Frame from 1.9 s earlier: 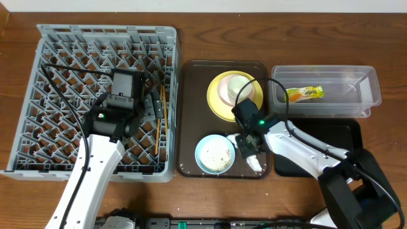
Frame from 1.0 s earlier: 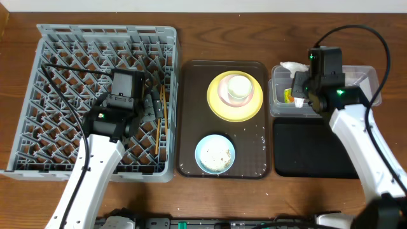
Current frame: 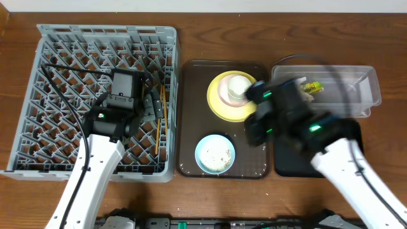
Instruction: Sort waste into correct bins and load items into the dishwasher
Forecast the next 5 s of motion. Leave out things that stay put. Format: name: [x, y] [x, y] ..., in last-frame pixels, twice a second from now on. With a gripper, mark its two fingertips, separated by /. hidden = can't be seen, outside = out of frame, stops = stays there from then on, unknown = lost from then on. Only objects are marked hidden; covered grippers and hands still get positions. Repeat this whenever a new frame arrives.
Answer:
light blue bowl: [215, 154] [215, 154] [235, 146] [239, 143] [239, 143] [239, 144] [239, 144] [239, 145] [240, 144] [252, 133] [300, 125]
rice and food scraps: [215, 155] [215, 155] [234, 147] [238, 144] hidden hidden hidden hidden hidden hidden [300, 129]
robot's right gripper: [248, 122]/[248, 122] [222, 148]/[222, 148] [251, 136]/[251, 136] [226, 144]/[238, 138] [223, 157]/[233, 150] [226, 162]/[235, 156] [225, 163]/[233, 156] [228, 160]/[229, 159] [228, 158]/[228, 158] [233, 143]/[233, 143] [282, 126]/[282, 126]

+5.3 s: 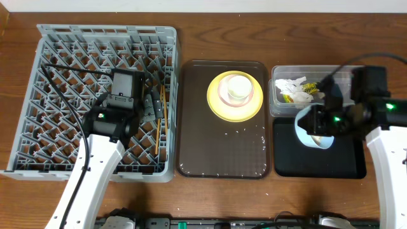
light blue bowl: [315, 127] [316, 132] [324, 132] [321, 131] [322, 126] [317, 118] [311, 111] [263, 120] [222, 136] [216, 147] [216, 147]
rice and food scraps: [317, 132] hidden [324, 156] [324, 158] [325, 157] [326, 156] [326, 155] stops
robot's right gripper: [299, 123]/[299, 123] [312, 126]/[312, 126] [328, 128]/[328, 128] [324, 128]/[324, 128] [330, 125]/[330, 125] [330, 125]/[330, 125] [332, 111]/[332, 111] [241, 128]/[241, 128] [211, 150]/[211, 150] [209, 151]/[219, 143] [307, 120]/[342, 129]

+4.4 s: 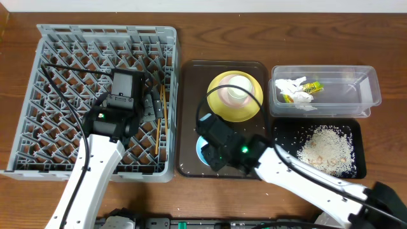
robot's left gripper: [120, 103]/[153, 99] [120, 103]/[153, 99] [120, 103]/[153, 99] [148, 100]/[171, 97] [197, 76]/[198, 76] [226, 80]/[238, 82] [218, 82]/[241, 86] [89, 85]/[117, 76] outside/[27, 101] stops
robot's right gripper: [207, 153]/[216, 146] [287, 121]/[315, 121] [334, 121]/[367, 140] [334, 121]/[367, 140] [334, 121]/[367, 140] [334, 121]/[367, 140] [334, 121]/[367, 140] [334, 121]/[367, 140] [313, 114]/[338, 129] [206, 156]/[219, 146] [198, 171]/[205, 164]

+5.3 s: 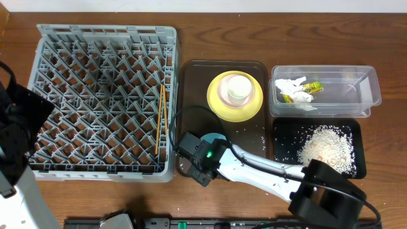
light blue bowl: [214, 152] [214, 152] [214, 152] [217, 153] [221, 154] [223, 155] [206, 116] [128, 101] [106, 148] [115, 144] [117, 139]
robot's right gripper: [202, 170]/[204, 168] [197, 170]/[204, 161] [203, 172]/[206, 167] [206, 174]/[210, 169] [210, 172]/[211, 171] [213, 172]/[213, 172] [194, 135]/[194, 135] [115, 109]/[115, 109] [106, 152]/[106, 152] [119, 142]/[119, 142] [122, 139]/[122, 139]

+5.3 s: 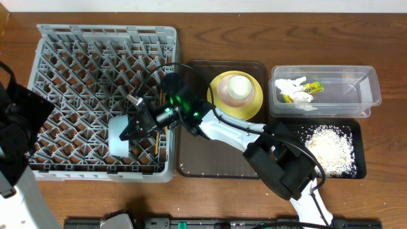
light blue bowl: [119, 136] [123, 133] [134, 134] stops
white cup: [239, 88] [239, 88] [239, 88] hidden hidden hidden hidden hidden hidden hidden [120, 106]
robot's right gripper: [122, 139]/[122, 139] [127, 134]/[127, 134] [145, 108]/[148, 111] [178, 69]/[180, 73] [226, 74]/[232, 73] [231, 89]/[236, 87] [231, 92]/[233, 91] [234, 96]/[234, 96] [224, 75]/[224, 75] [142, 71]/[142, 71] [122, 108]/[122, 108]

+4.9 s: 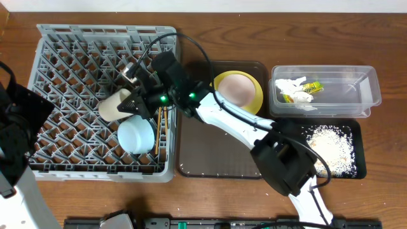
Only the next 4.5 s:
white cup: [116, 106] [129, 105] [144, 104] [151, 107] stops
pink bowl: [236, 90] [236, 90] [236, 90] [236, 90] [236, 90] [236, 90] [236, 91] [215, 73] [160, 23] [131, 48]
robot's right gripper: [119, 108]/[119, 108] [136, 111]/[136, 111] [163, 101]/[165, 100] [189, 84]/[199, 79] [209, 95]/[221, 89] [219, 102]/[224, 99] [222, 102]/[224, 101] [223, 100]/[223, 100] [150, 29]/[150, 29] [131, 50]/[131, 50]

